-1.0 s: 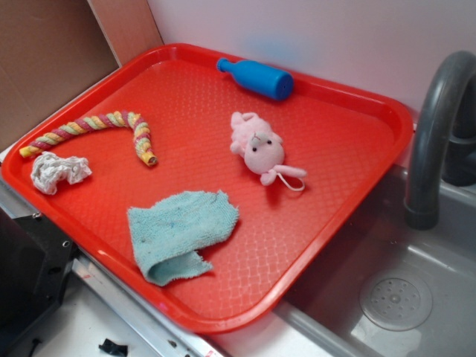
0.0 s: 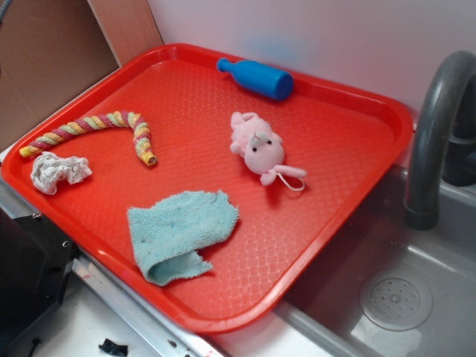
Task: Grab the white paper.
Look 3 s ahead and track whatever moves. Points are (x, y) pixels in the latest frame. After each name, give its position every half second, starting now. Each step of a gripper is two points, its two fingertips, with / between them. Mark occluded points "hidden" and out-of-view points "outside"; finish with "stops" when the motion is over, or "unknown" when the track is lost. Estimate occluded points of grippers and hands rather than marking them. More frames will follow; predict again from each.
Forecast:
crumpled white paper: (59, 172) (59, 172) (59, 172) (61, 174) (63, 175) (59, 125) (56, 95)
robot's right gripper: outside/(17, 81) (7, 100)/(34, 120) (36, 133)/(66, 154) (66, 169)/(89, 190) (71, 176)/(87, 193) (59, 163)/(71, 171) (85, 76)/(96, 81)

